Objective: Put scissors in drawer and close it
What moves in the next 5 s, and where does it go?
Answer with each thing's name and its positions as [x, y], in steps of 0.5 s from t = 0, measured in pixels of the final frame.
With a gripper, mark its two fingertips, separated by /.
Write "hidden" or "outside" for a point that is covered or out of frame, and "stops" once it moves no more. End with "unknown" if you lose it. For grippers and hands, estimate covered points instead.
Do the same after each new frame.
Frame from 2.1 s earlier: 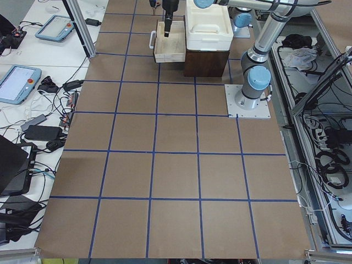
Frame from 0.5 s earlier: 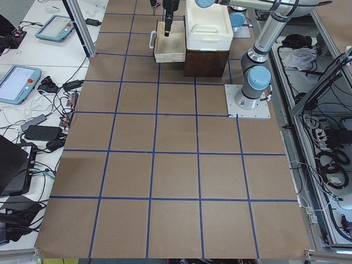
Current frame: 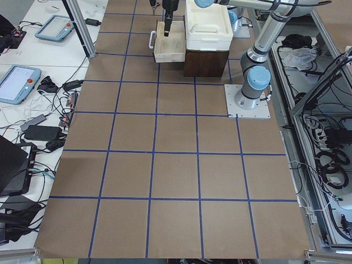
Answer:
orange-handled scissors: [155, 7] [155, 7] [155, 7] [155, 7] [155, 7] [155, 7] hidden hidden hidden hidden [161, 19]
robot's right gripper: outside outside [161, 3]/[151, 3] [161, 5]/[151, 5] [160, 6]/[151, 7] [159, 8]/[153, 8] [157, 7]/[153, 7] outside outside [156, 4]/[152, 3] [166, 20]/[161, 20]

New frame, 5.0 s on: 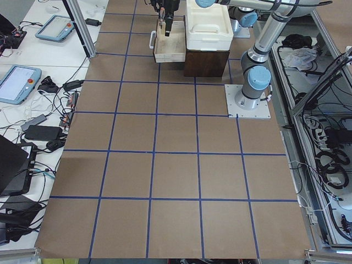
orange-handled scissors: [161, 18] [165, 26] [168, 33] [170, 37] [172, 40] stops
robot's left gripper: [167, 37]/[168, 26] [167, 37]/[168, 26] [167, 37]/[168, 26] [166, 36]/[168, 25] [166, 36]/[167, 25] [167, 36]/[167, 25] [169, 35]/[168, 23] [171, 36]/[170, 24] [168, 36]/[169, 24] [163, 39]/[165, 28] [152, 41]/[153, 30]
robot's right gripper: [165, 19]/[160, 18] [171, 29]/[166, 29] [171, 34]/[167, 34] [173, 39]/[169, 38] [174, 41]/[170, 40] [175, 42]/[170, 41] [176, 40]/[166, 39] [173, 26]/[159, 24] [170, 4]/outside outside outside

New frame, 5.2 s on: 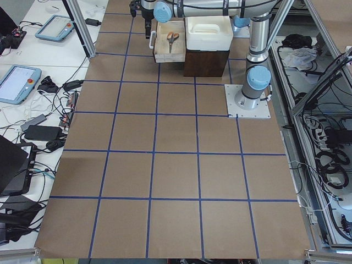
orange-handled scissors: [172, 41] [172, 41] [172, 41] [172, 41] [172, 41] [172, 41] [172, 40] [173, 39] [175, 37] [177, 38] [180, 40]
wooden drawer with white handle: [169, 42] [169, 42] [169, 42] [169, 42] [169, 42] [169, 42] [170, 42] [171, 41] [173, 39] [177, 40] [181, 42]
robot's left gripper: [148, 39]/[148, 28] [143, 40]/[144, 30] [141, 44]/[142, 34] [142, 48]/[144, 40] [143, 51]/[145, 43] [146, 53]/[147, 45] [149, 53]/[150, 45] [151, 50]/[152, 42] [153, 44]/[154, 36] [153, 43]/[154, 34] [157, 43]/[158, 35]

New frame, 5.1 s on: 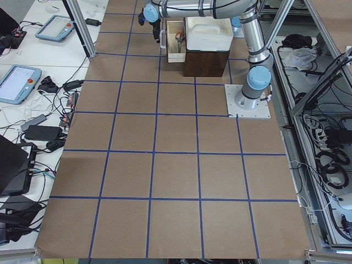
wooden drawer with white handle: [181, 42] [188, 42] [195, 42] [196, 42] [198, 42] stops
robot's left gripper: [158, 43]/[159, 35] [167, 43]/[168, 35] [178, 41]/[178, 32] [181, 41]/[181, 33] [183, 42]/[183, 34] [175, 36]/[175, 28] [170, 23]/[169, 14] [174, 19]/[173, 9] [172, 23]/[171, 12] [168, 26]/[168, 15] [168, 27]/[167, 15]

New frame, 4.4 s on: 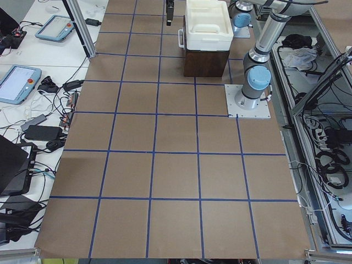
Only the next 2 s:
robot's left gripper: [168, 26]/[168, 15] [168, 27]/[168, 15] [164, 27]/[163, 15] [162, 30]/[163, 20] [164, 33]/[165, 23]

